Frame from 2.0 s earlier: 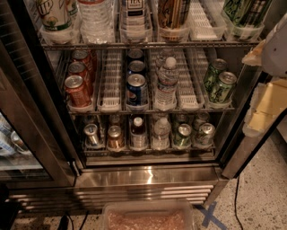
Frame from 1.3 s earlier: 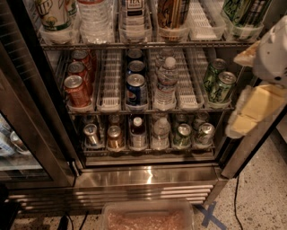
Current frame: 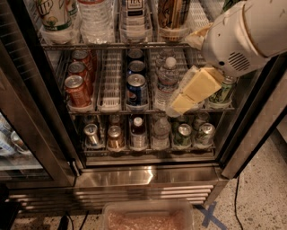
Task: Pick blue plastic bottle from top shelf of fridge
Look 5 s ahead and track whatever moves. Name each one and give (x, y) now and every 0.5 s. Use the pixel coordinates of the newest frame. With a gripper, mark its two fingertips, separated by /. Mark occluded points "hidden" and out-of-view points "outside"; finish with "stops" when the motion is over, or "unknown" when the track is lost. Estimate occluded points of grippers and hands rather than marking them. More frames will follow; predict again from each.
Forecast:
robot gripper with yellow fingers: (170, 113)/(186, 40) (144, 111)/(175, 36) (120, 95)/(168, 26) (103, 72)/(166, 15) (101, 54)/(167, 9) (98, 44)/(167, 5) (96, 43)/(165, 4) (94, 41)/(164, 2) (93, 39)/(164, 0) (99, 40)/(166, 1) (107, 40)/(169, 1)

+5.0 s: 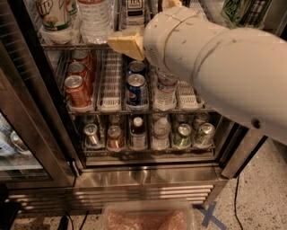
plastic tea bottle with blue label: (135, 12) (135, 12) (135, 12) (135, 12) (135, 12) (135, 12) (135, 12) (134, 11) (134, 8) (135, 7) (135, 5)
robot gripper with yellow fingers: (107, 40)/(169, 1) (110, 36)/(165, 1) (111, 30)/(157, 2) (110, 24)/(152, 1) (102, 12)/(147, 0) (104, 5)/(146, 0) (107, 1)/(147, 0) (112, 2)/(147, 0) (117, 2)/(148, 0) (117, 3)/(149, 1) (118, 4)/(150, 1)

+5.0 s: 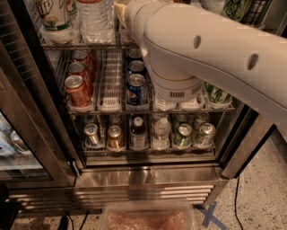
plastic tea bottle with blue label: (135, 5) (137, 3) (137, 2) (137, 1) (137, 1) (137, 1) (136, 1) (140, 4) (143, 7) (151, 12) (168, 24)
robot gripper with yellow fingers: (118, 4)/(150, 1) (119, 1)/(152, 0) (119, 0)/(152, 0) (119, 0)/(152, 0) (119, 0)/(152, 0) (119, 0)/(152, 0) (118, 0)/(152, 0) (121, 1)/(156, 0) (123, 2)/(159, 0) (129, 10)/(165, 5) (144, 30)/(178, 21)

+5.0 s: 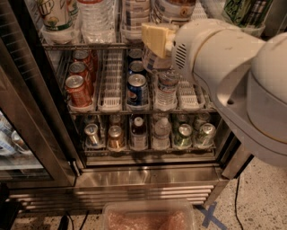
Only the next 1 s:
plastic tea bottle with blue label: (168, 24) (173, 39) (178, 46)
robot gripper with yellow fingers: (144, 30)/(178, 21) (148, 47)/(182, 35) (154, 55)/(184, 40)

